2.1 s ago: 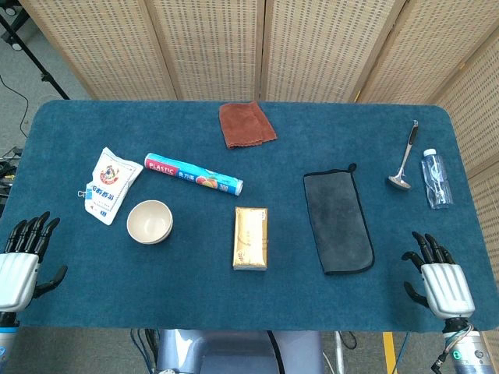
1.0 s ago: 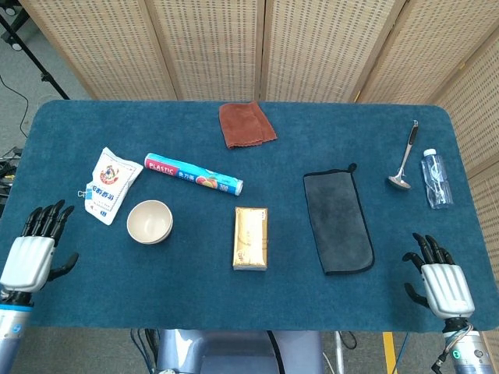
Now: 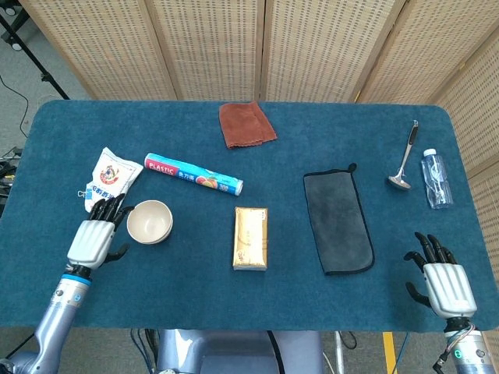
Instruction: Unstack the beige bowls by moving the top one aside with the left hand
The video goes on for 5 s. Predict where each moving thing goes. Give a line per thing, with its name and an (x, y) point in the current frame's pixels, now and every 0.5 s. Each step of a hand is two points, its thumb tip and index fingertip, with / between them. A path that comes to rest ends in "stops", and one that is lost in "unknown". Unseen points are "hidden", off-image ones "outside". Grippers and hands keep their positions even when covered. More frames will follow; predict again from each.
left hand: (127, 245)/(133, 207) (134, 247)/(141, 211) (140, 248)/(147, 214) (143, 245)/(150, 217) (144, 245)/(150, 223) (145, 244)/(149, 230) (144, 244)/(147, 232) (144, 243)/(147, 233) (145, 243)/(145, 237) stops

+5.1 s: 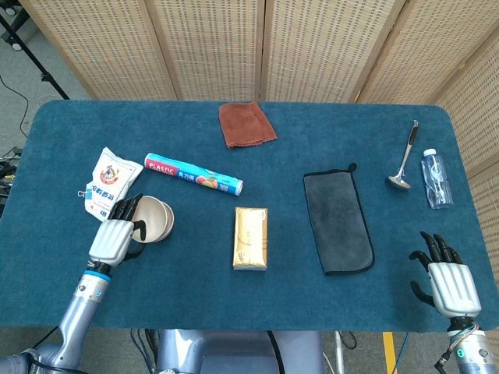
beige bowl: (145, 219) (147, 217) (148, 216) (144, 215) (130, 219) (107, 232) (88, 243) (81, 252) (80, 258) (80, 256) (83, 250)
left hand: (144, 242)/(143, 239) (146, 241)/(144, 238) (145, 240)/(144, 236) (140, 240)/(138, 236) (126, 245)/(124, 242) (103, 259)/(101, 255) (83, 269)/(81, 266) (77, 278)/(74, 274) (75, 282)/(73, 279) (76, 279)/(79, 263) (77, 265)/(83, 231)
right hand: (412, 282)/(409, 258) (412, 282)/(410, 258) (412, 282)/(410, 258) (412, 282)/(411, 259) (414, 285)/(412, 260) (417, 289)/(415, 263) (418, 289)/(416, 263) stops

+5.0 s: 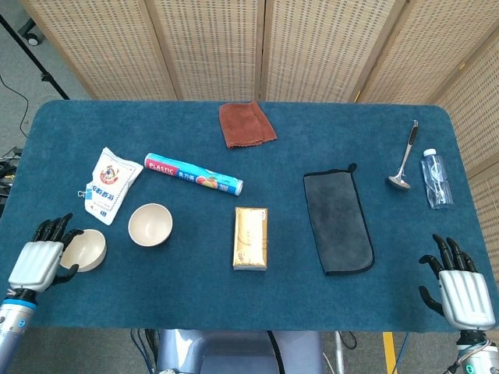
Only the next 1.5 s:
left hand: (77, 265)/(83, 231) (81, 252)/(84, 218) (55, 256)/(46, 220) (47, 256)/(36, 220)
right hand: (420, 287)/(419, 261) (419, 288)/(417, 262) (409, 288)/(406, 263) (408, 289)/(405, 264)

